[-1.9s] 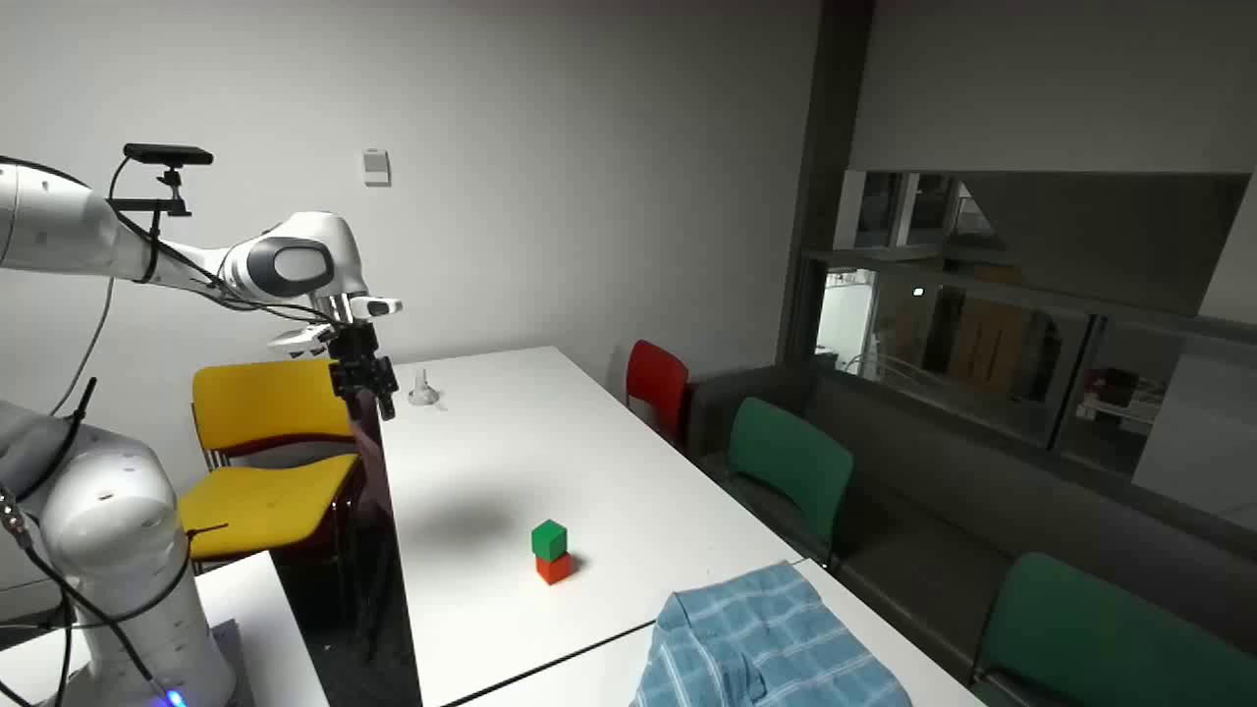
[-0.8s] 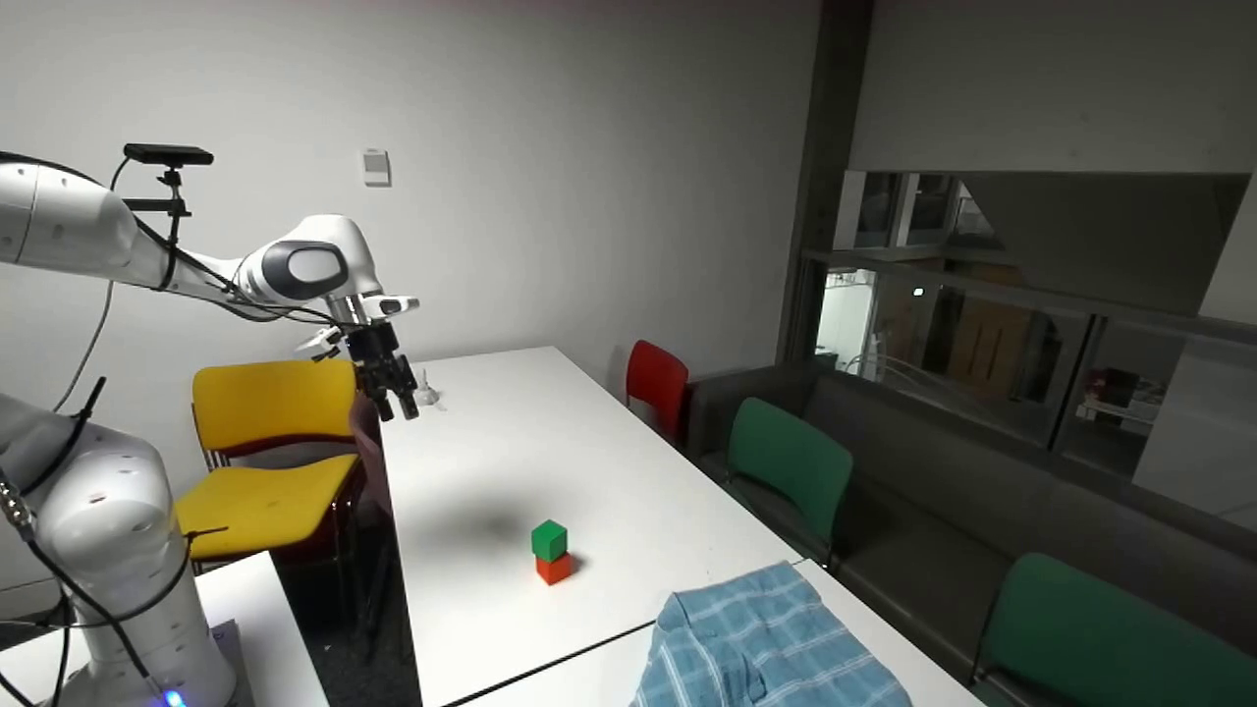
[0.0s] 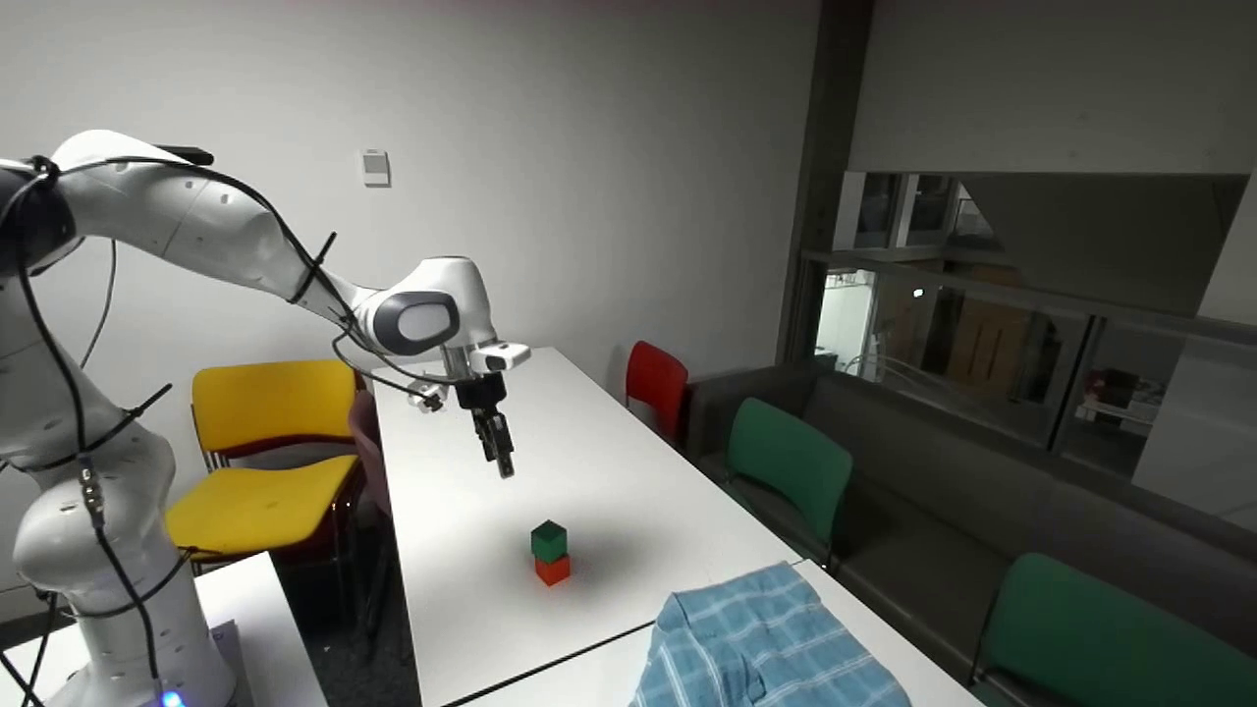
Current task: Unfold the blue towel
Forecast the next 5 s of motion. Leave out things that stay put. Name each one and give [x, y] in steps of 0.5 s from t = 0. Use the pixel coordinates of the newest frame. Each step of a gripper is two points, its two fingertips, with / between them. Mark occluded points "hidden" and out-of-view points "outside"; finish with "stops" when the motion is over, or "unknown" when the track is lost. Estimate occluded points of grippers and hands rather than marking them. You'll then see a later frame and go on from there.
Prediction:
gripper: [509, 476]/[495, 460] [519, 489]/[505, 472] [535, 502]/[522, 482] [587, 555]/[574, 530] [597, 572]/[582, 545] [605, 574]/[589, 548] [642, 591]/[621, 565] [678, 600]/[648, 577] [691, 614]/[656, 592] [703, 635]/[666, 612] [705, 630]/[668, 607]

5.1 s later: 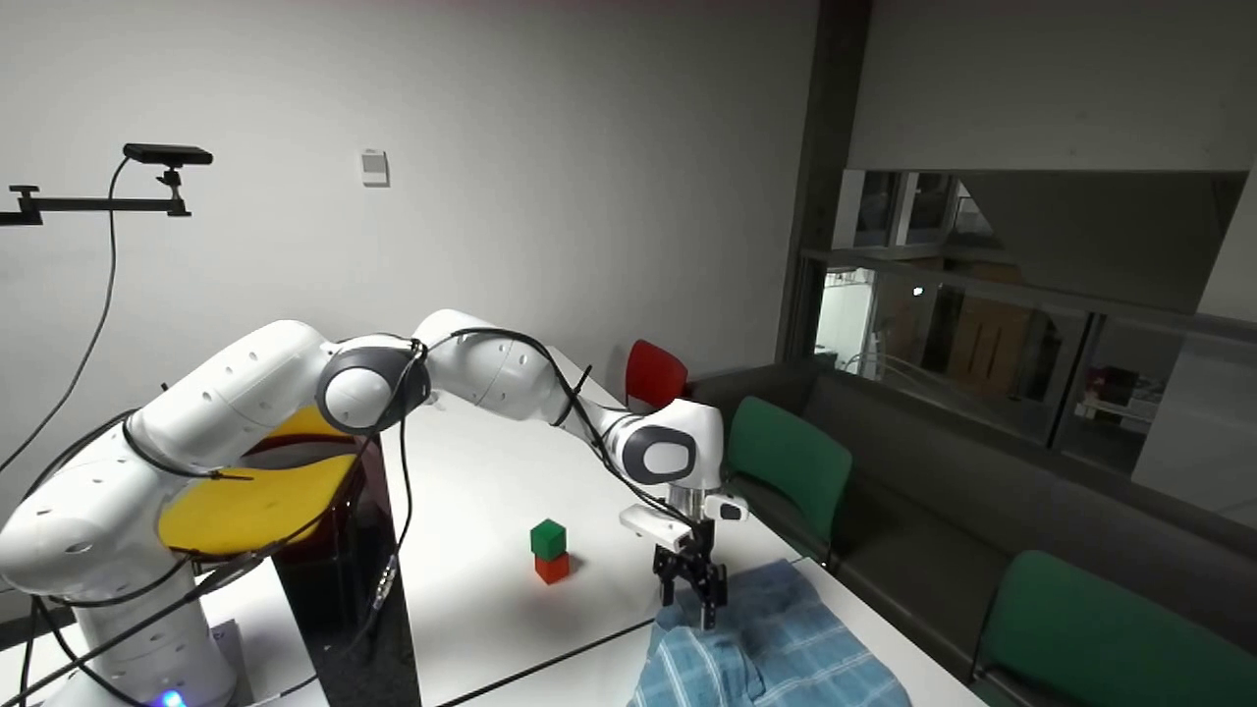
gripper: [705, 631]/[669, 607] [697, 625]/[662, 600] [685, 633]/[652, 605] [681, 654]/[649, 621] [673, 652]/[655, 633] [667, 640]/[667, 640] [700, 628]/[699, 628] [711, 652]/[711, 652] [677, 697]/[677, 696] outside outside

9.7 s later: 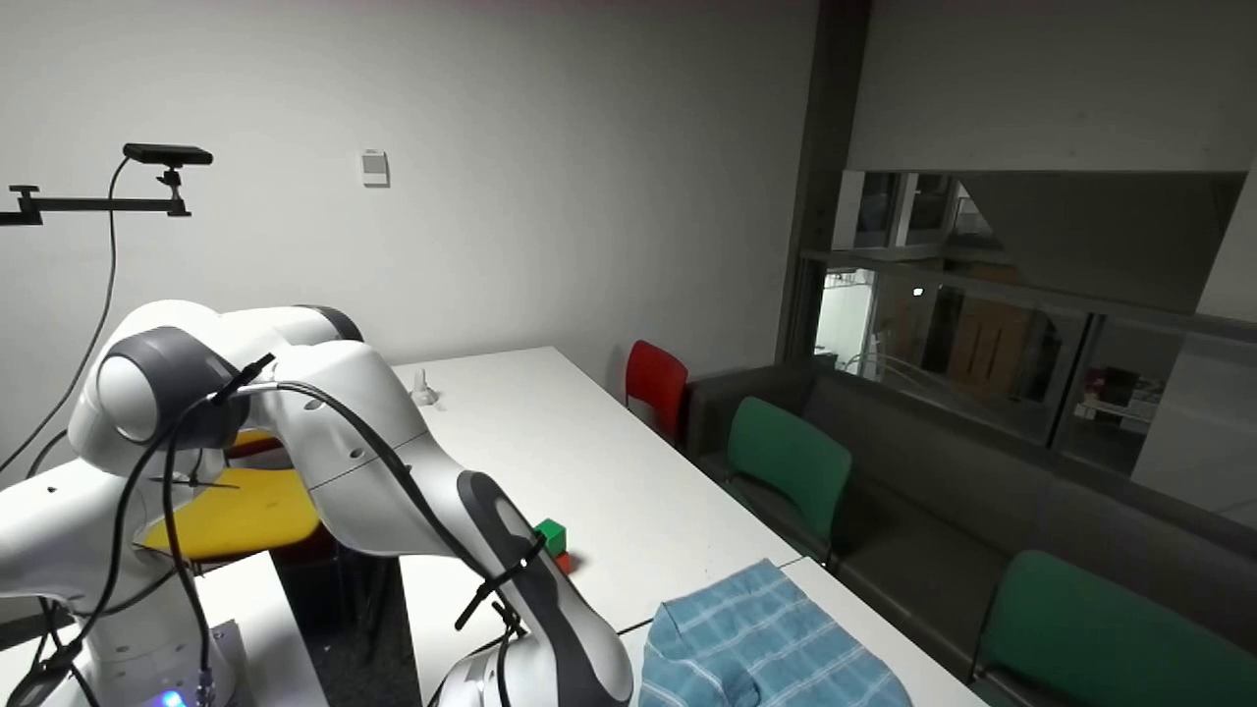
gripper: outside outside outside outside outside outside outside outside outside/[626, 680] stops

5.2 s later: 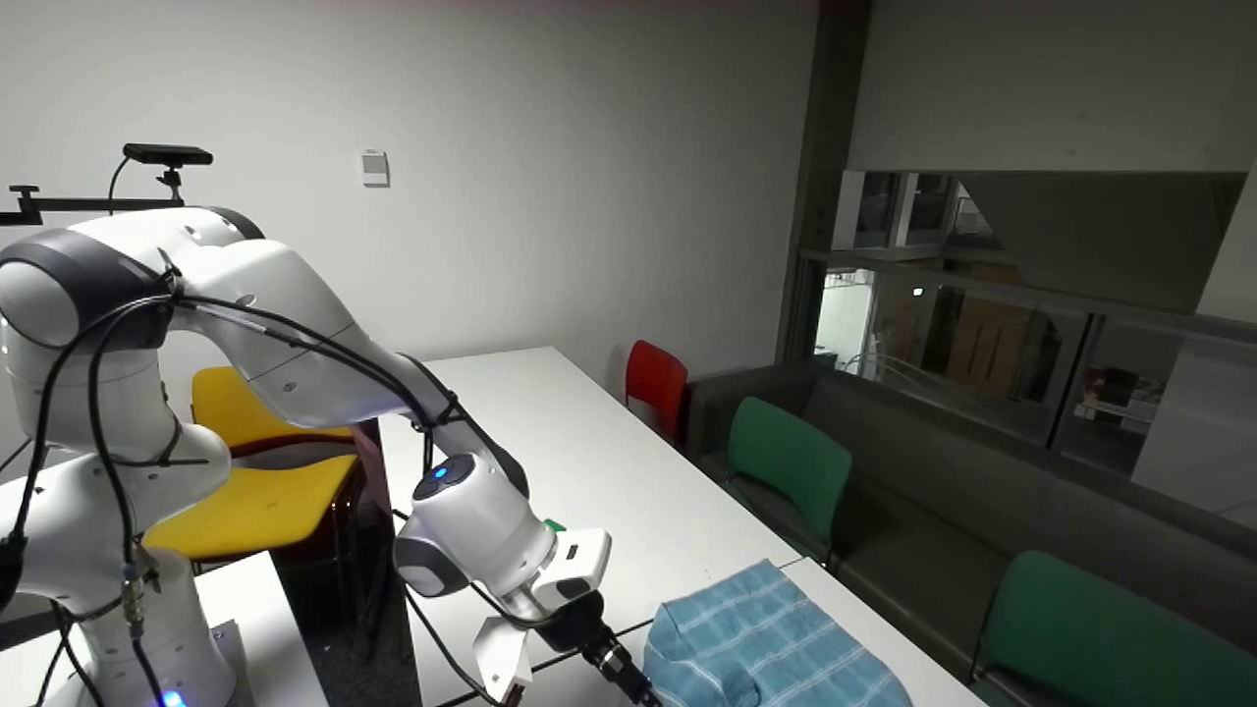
gripper: outside/[625, 672] outside/[625, 672] [633, 685]/[617, 637] [619, 646]/[616, 599] [647, 572]/[635, 538] [651, 564]/[637, 533] [668, 558]/[650, 527] [670, 627]/[645, 591] [653, 675]/[618, 638] [663, 674]/[619, 647] [668, 670]/[623, 646]

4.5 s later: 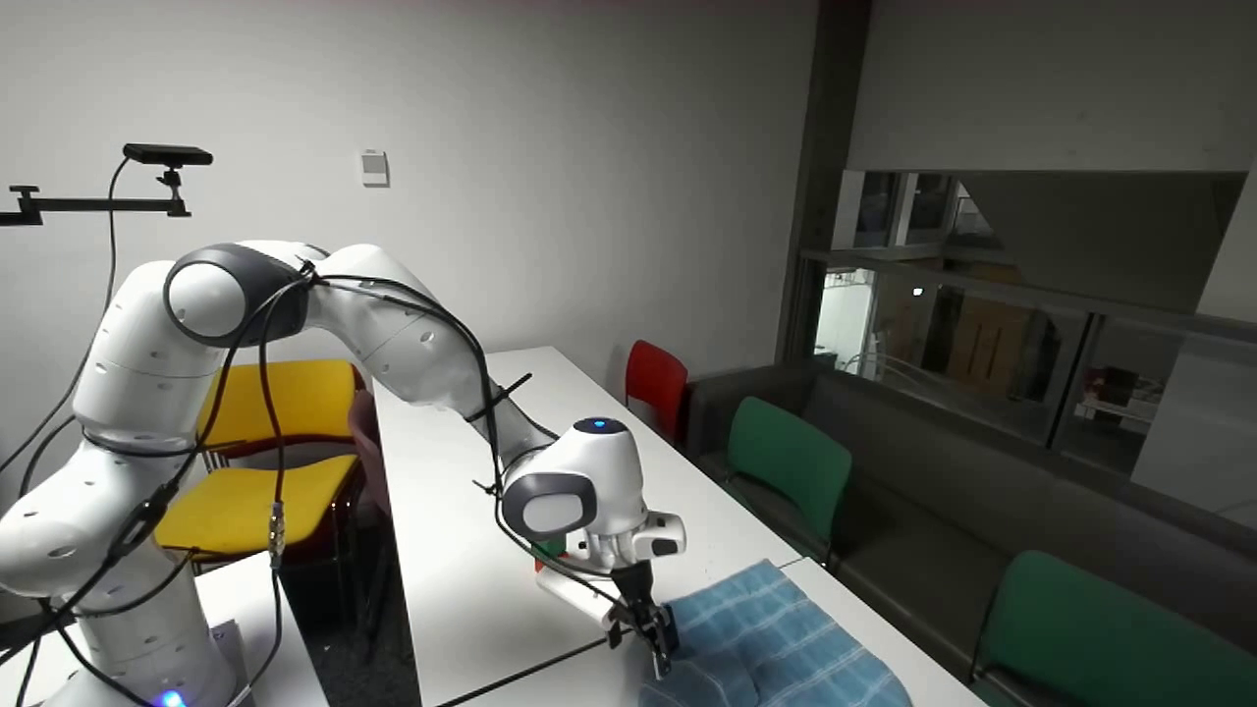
gripper: [662, 675]/[618, 647] [668, 671]/[623, 646] [672, 643]/[626, 624] [688, 642]/[639, 625] [723, 638]/[672, 617] [740, 619]/[688, 599] [721, 651]/[671, 625] [721, 685]/[671, 656] [718, 695]/[682, 673] [706, 687]/[699, 683] [720, 683]/[719, 682]

